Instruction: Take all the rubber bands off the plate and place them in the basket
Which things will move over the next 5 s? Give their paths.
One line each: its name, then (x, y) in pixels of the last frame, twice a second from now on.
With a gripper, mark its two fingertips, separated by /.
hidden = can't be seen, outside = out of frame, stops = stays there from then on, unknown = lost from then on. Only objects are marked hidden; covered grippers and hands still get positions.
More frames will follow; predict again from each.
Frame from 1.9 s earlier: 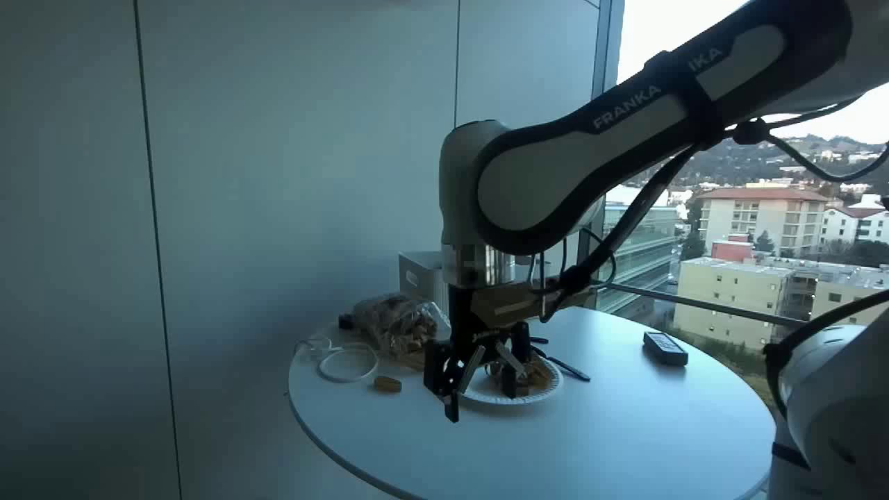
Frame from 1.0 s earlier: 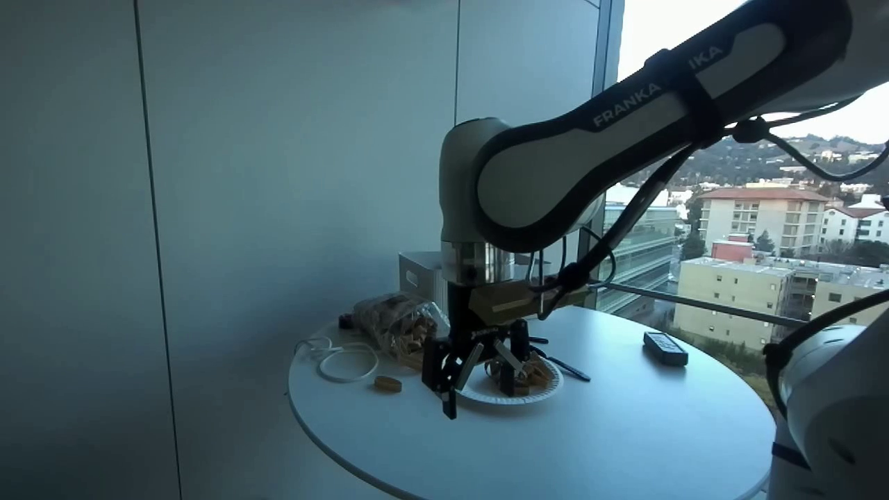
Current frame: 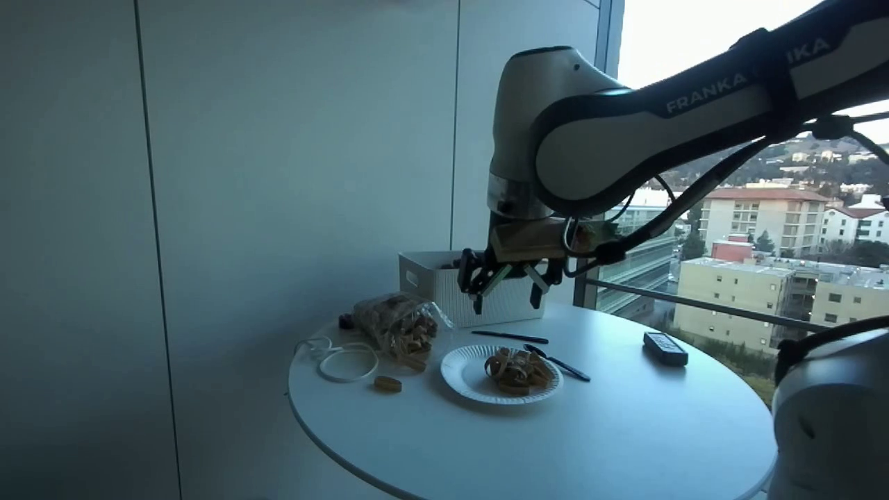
tangled bunch of tan rubber bands: (514, 368) (514, 368) (514, 368) (514, 368) (513, 369) (501, 360) (483, 352) (456, 349) (428, 346) (410, 345) (408, 347)
gripper: (531, 304)/(479, 310) (548, 304)/(498, 308) (540, 332)/(492, 336) (533, 355)/(488, 360) (521, 367)/(486, 370) (497, 362)/(486, 364) (479, 351)/(474, 352) (452, 362)/(448, 364) (444, 354)/(440, 357) (434, 325)/(431, 328) (437, 333)/(434, 335)

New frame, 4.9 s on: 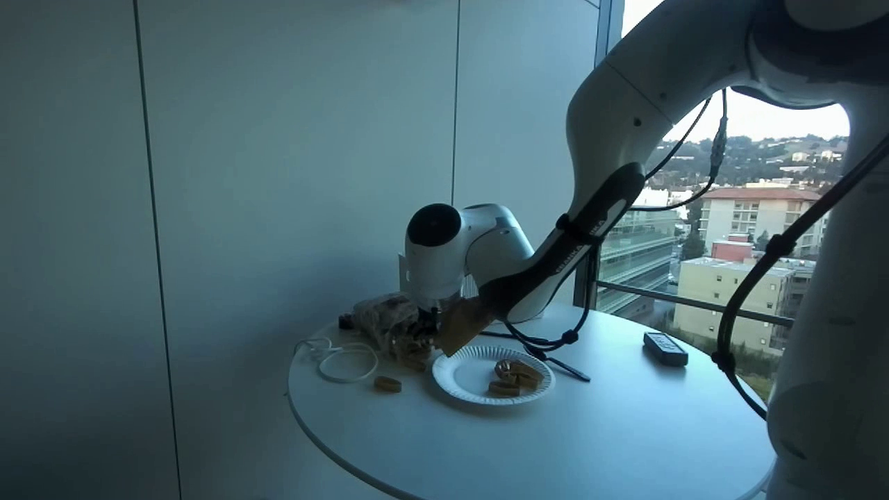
gripper: (438, 331)/(435, 333) (412, 321)/(408, 324) (416, 310)/(398, 321) (425, 318)/(386, 334) (440, 305)/(399, 321) (483, 307)/(437, 327) (512, 314)/(464, 331) (531, 329)/(487, 352) (558, 342)/(529, 372) (544, 344)/(530, 372) (526, 364)/(514, 386)

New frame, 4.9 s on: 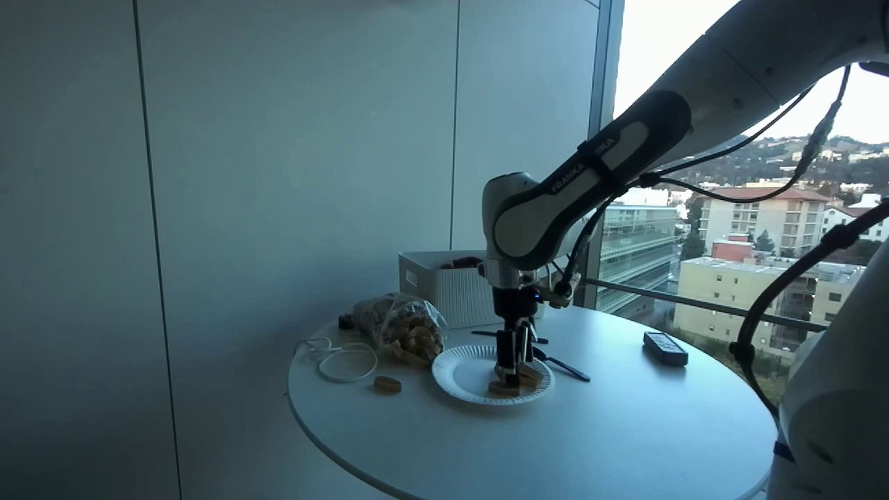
small bunch of wide tan rubber bands: (513, 382) (514, 381) (515, 381) (516, 378) (517, 375) (500, 372) (460, 369) (443, 361) (427, 353) (412, 345) (401, 346)
wide tan rubber band: (529, 379) (531, 379) (533, 378) (533, 376) (532, 372) (514, 368) (474, 372) (467, 387) (461, 402) (456, 414) (456, 414)
gripper: (526, 361)/(514, 384) (526, 377)/(515, 396) (520, 383)/(515, 391) (517, 386)/(517, 388) (515, 377)/(514, 379) (497, 364)/(496, 367) (457, 359)/(456, 362) (438, 333)/(436, 336) (439, 339)/(437, 341) (422, 325)/(420, 327) (412, 335)/(409, 337)

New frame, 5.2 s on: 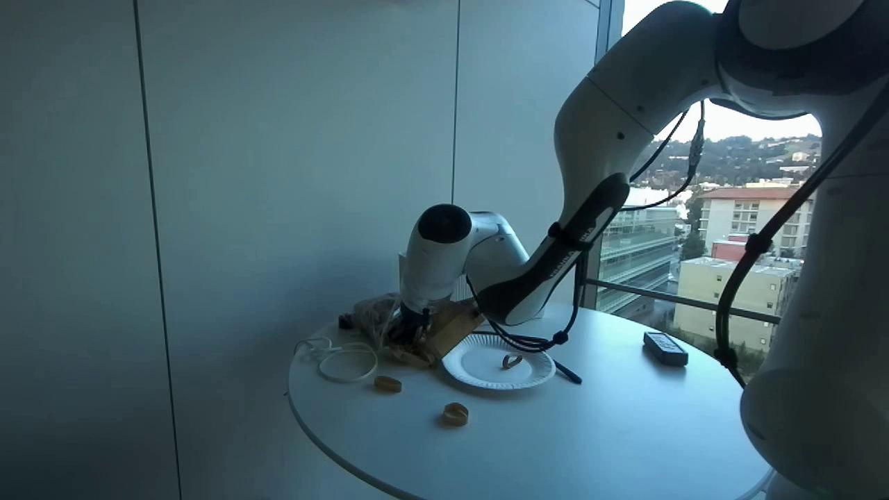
small bunch of wide tan rubber bands: (397, 347) (404, 352) (408, 354) stops
gripper: (413, 337)/(406, 343) (425, 335)/(399, 353) (435, 340)/(410, 357) (468, 337)/(432, 360) (514, 320)/(475, 336) (517, 327)/(477, 341) (522, 328)/(481, 334) (527, 349)/(486, 350) (511, 360)/(488, 358) (496, 359)/(495, 359) (508, 355)/(494, 355)

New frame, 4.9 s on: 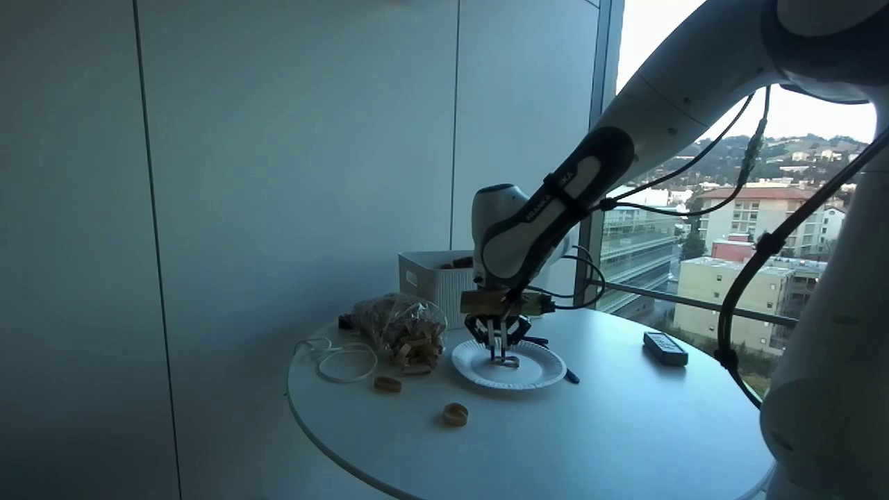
thin tan rubber band: (507, 361) (506, 360) (507, 360) (509, 360) (507, 361) (502, 365) (496, 368) (468, 367) (440, 367) (430, 365) (424, 363)
gripper: (502, 358)/(494, 358) (518, 350)/(487, 353) (528, 349)/(488, 359) (523, 355)/(505, 363) (517, 362)/(516, 363) (514, 354)/(512, 355) (503, 371)/(502, 373) (469, 382)/(469, 385) (436, 366)/(435, 369) (432, 331)/(432, 334) (431, 359)/(430, 361)

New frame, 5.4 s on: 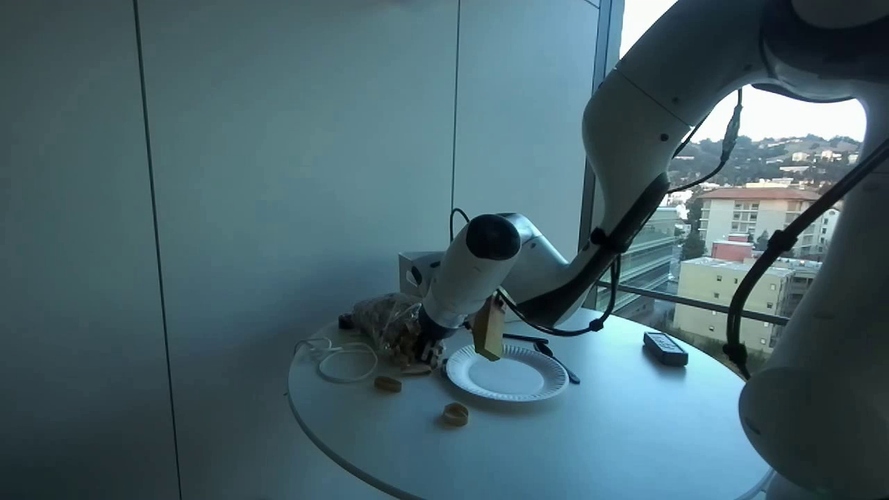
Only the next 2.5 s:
gripper: (417, 348)/(416, 351) (420, 349)/(418, 355) (425, 340)/(414, 365) (439, 344)/(421, 380) (453, 347)/(435, 381) (481, 298)/(453, 320)

